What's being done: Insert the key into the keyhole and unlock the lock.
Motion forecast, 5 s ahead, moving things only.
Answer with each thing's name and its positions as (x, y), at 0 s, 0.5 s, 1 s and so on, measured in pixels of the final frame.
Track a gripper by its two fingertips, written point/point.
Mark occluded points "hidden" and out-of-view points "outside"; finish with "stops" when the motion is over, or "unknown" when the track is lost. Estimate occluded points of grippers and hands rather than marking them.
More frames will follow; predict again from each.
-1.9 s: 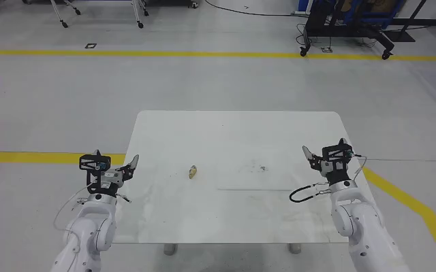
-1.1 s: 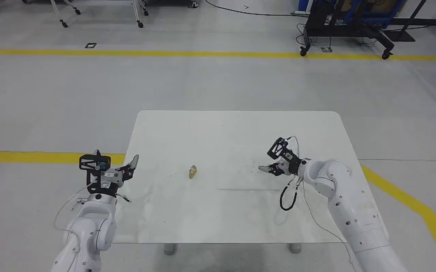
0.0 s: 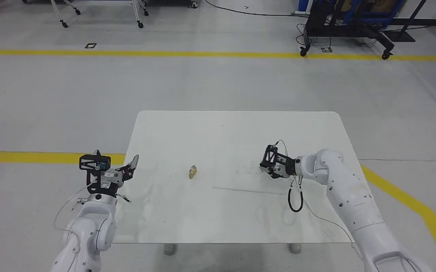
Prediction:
small silver key: (262, 169) (262, 169) (262, 169) (262, 169) (253, 162) (244, 157) (239, 155) (236, 152) (235, 148) (235, 145) (232, 143)
robot's left gripper: (97, 152)/(141, 157) (97, 152)/(141, 157) (137, 139)/(177, 159) (181, 134)/(206, 165) (199, 137)/(220, 172) (207, 137)/(224, 175) (216, 138)/(226, 178) (216, 139)/(226, 179) (218, 144)/(227, 180) (230, 146)/(231, 161) (229, 146)/(229, 154)
robot's right gripper: (260, 168)/(260, 168) (260, 167)/(260, 166) (260, 167)/(260, 166) (260, 167)/(260, 166) (253, 160)/(253, 160) (249, 156)/(249, 156) (239, 145)/(239, 144) (238, 148)/(238, 147) (239, 146)/(239, 146) (238, 143)/(238, 143) (237, 140)/(237, 140)

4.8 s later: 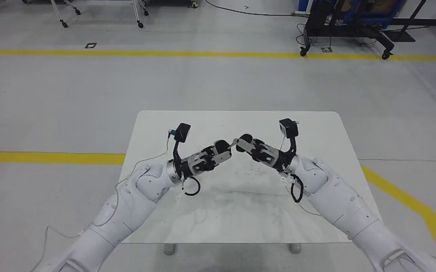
small silver key: (233, 143) (231, 143) (229, 143) (226, 144) (227, 156) (230, 164) (234, 162) (240, 157) (245, 155) (251, 153) (252, 152)
robot's left gripper: (230, 146)/(230, 155) (230, 146)/(230, 152) (228, 147)/(229, 147) (222, 143)/(222, 143) (226, 158)/(226, 159) (230, 165)/(230, 166) (231, 166)/(231, 167) (216, 149)/(221, 169) (175, 151)/(197, 176) (185, 155)/(202, 174) (195, 165)/(201, 171)
robot's right gripper: (237, 140)/(237, 140) (235, 141)/(235, 141) (233, 143)/(233, 143) (239, 152)/(234, 138) (241, 165)/(247, 144) (233, 166)/(235, 158) (233, 165)/(233, 165) (246, 154)/(246, 153) (255, 151)/(255, 151) stops

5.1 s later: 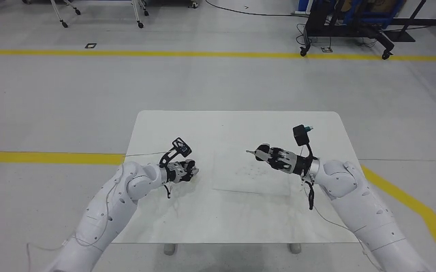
small silver key: (252, 152) (252, 152) (252, 152) (252, 148) (253, 142) (255, 135) (258, 129) (249, 134) (238, 141) (238, 136) (239, 135)
brass padlock: (193, 172) (195, 173) (194, 171) (204, 167) (211, 159) (217, 147) (222, 135) (225, 128) (225, 125) (227, 129) (227, 129)
robot's left gripper: (195, 166)/(200, 171) (194, 169)/(195, 170) (196, 165)/(196, 165) (204, 165)/(204, 165) (211, 135)/(211, 135) (211, 128)/(210, 127) (227, 128)/(227, 128) (226, 124)/(226, 123) (226, 119)/(226, 119) (227, 123)/(227, 122) (228, 124)/(228, 123)
robot's right gripper: (255, 151)/(255, 151) (255, 151)/(255, 151) (255, 151)/(255, 151) (254, 151)/(255, 151) (263, 128)/(263, 128) (258, 128)/(258, 128) (261, 127)/(261, 127) (253, 131)/(253, 131) (241, 140)/(241, 140) (240, 136)/(240, 136) (240, 135)/(240, 135)

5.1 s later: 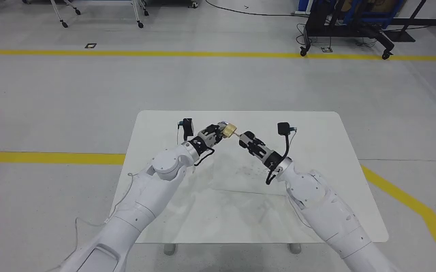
robot's left gripper: (227, 123)/(227, 123) (228, 124)/(228, 124) (229, 124)/(229, 124) (229, 124)/(229, 123) (229, 126)/(229, 126) (229, 127)/(229, 127) (230, 129)/(230, 128) (231, 129)/(231, 129) (228, 129)/(228, 128) (230, 134)/(230, 133) (232, 134)/(232, 134)
robot's right gripper: (240, 134)/(240, 134) (237, 136)/(237, 136) (233, 139)/(233, 139) (233, 140)/(234, 140) (234, 142)/(234, 142) (233, 144)/(233, 144) (233, 144)/(233, 144) (234, 142)/(235, 142) (240, 138)/(244, 144) (247, 141)/(245, 140) (235, 141)/(235, 141)

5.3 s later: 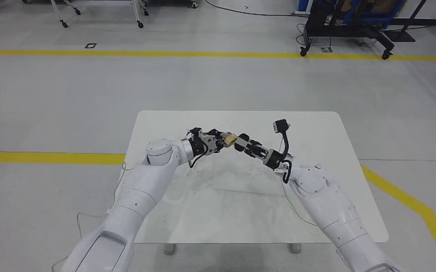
small silver key: (235, 143) (232, 134) (234, 136) (235, 137) (237, 138) (239, 138) (236, 142) (229, 150) (231, 153) (233, 157) (235, 160)
brass padlock: (229, 138) (227, 129) (228, 129) (229, 130) (231, 131) (231, 131) (230, 134) (228, 139) (230, 144) (232, 149) (234, 154)
robot's left gripper: (233, 135)/(233, 135) (229, 123)/(228, 123) (229, 122)/(229, 122) (231, 124)/(231, 124) (232, 125)/(232, 125) (232, 124)/(232, 123) (231, 123)/(231, 123) (233, 129)/(233, 129) (236, 143)/(236, 143) (226, 153)/(244, 149) (217, 133)/(236, 123)
robot's right gripper: (235, 138)/(235, 138) (241, 138)/(240, 138) (246, 136)/(235, 150) (235, 140)/(235, 140) (238, 138)/(238, 138) (240, 140)/(240, 141) (248, 132)/(239, 143) (274, 128)/(265, 133) (283, 128)/(265, 136) stops

